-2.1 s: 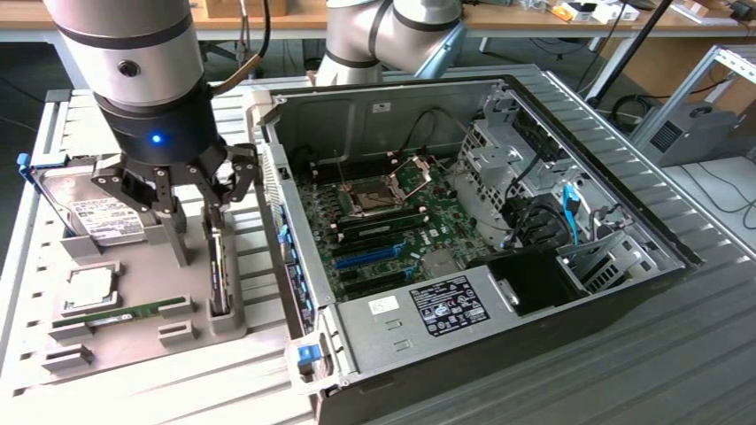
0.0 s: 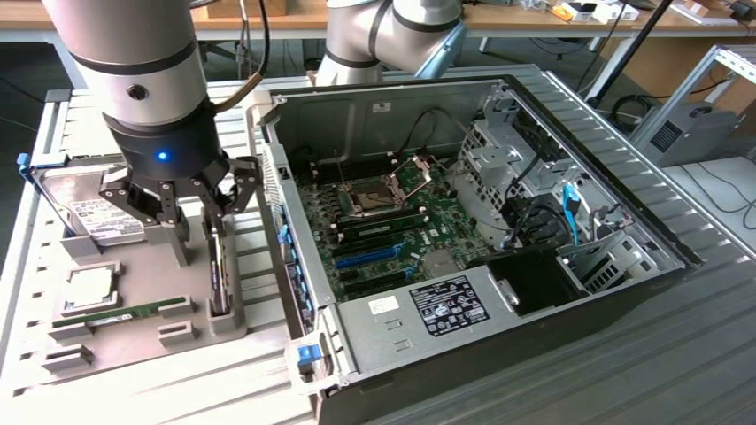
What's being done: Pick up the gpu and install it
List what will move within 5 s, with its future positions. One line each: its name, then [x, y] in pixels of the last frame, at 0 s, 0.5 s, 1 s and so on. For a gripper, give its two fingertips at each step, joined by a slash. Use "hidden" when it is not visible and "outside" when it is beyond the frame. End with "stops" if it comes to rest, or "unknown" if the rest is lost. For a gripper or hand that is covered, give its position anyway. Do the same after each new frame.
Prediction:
gripper: [219, 227]/[186, 231] [220, 231]/[188, 235] [221, 233]/[188, 237] [221, 233]/[189, 237] [224, 234]/[192, 238] [225, 238]/[193, 243] [226, 244]/[195, 248] [226, 246]/[195, 251] [230, 253]/[200, 258] [232, 259]/[202, 263] [232, 260]/[202, 264]

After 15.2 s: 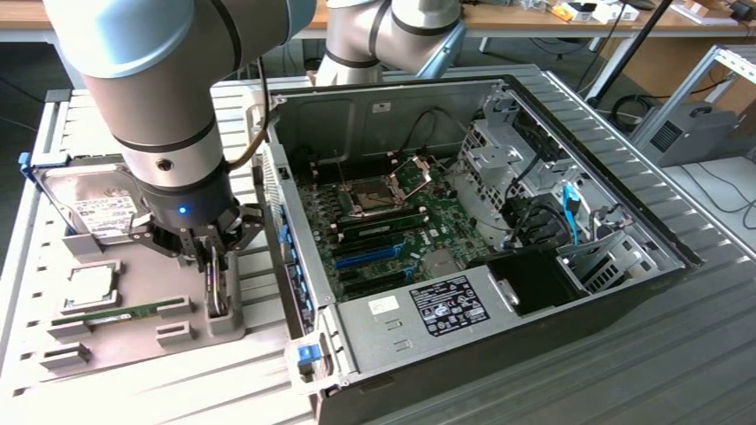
graphics card: [214, 268] [214, 268] [214, 268] [214, 268] [215, 268] [215, 268] [215, 268] [215, 266] [214, 263] [212, 257] [210, 249]

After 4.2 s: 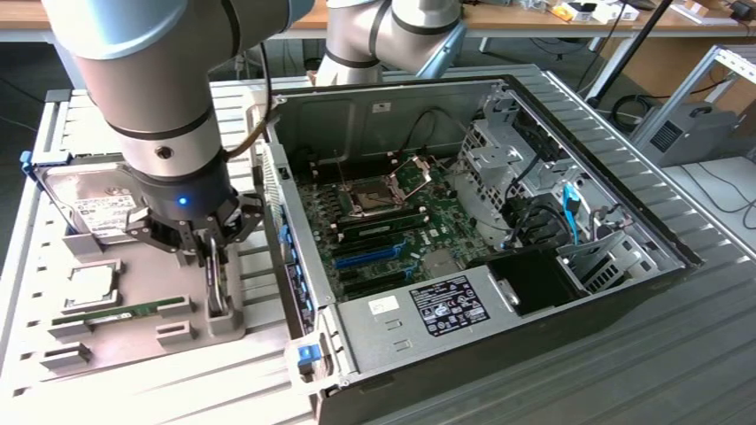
graphics card: [214, 262] [211, 254] [208, 246] [206, 238] [203, 230] [200, 220] [197, 209] [194, 199] [191, 188] [187, 174] [183, 160]
gripper: [221, 255]/[206, 258] [220, 251]/[204, 254] [219, 245]/[202, 247] [216, 235]/[199, 238] [213, 224]/[195, 227] [210, 213]/[192, 215] [206, 201]/[188, 203] [203, 189]/[184, 191] [199, 174]/[179, 177] [194, 155]/[172, 157] [190, 141]/[168, 143]

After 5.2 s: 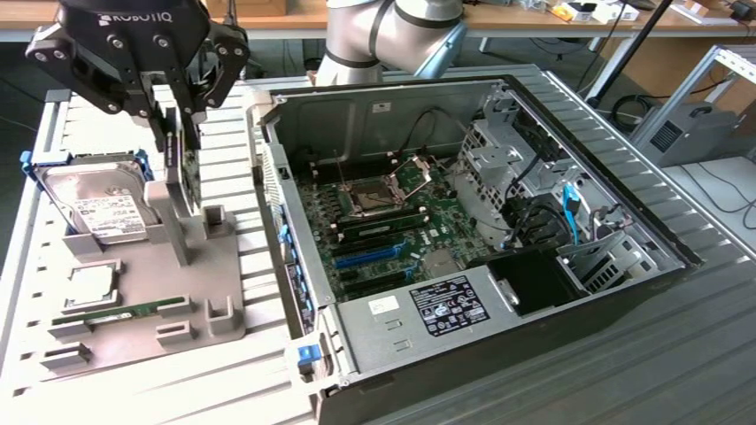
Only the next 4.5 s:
graphics card: [182, 155] [184, 154] [186, 153] [188, 153] [192, 152] [206, 150] [221, 147] [238, 144] [257, 140] [276, 137]
gripper: [190, 140]/[168, 142] [190, 139]/[167, 141] [189, 138]/[167, 140] [192, 137]/[169, 139] [200, 136]/[177, 138] [211, 135]/[188, 137] [224, 133]/[202, 135] [240, 132]/[218, 133] [261, 129]/[240, 131] [279, 127]/[259, 129]

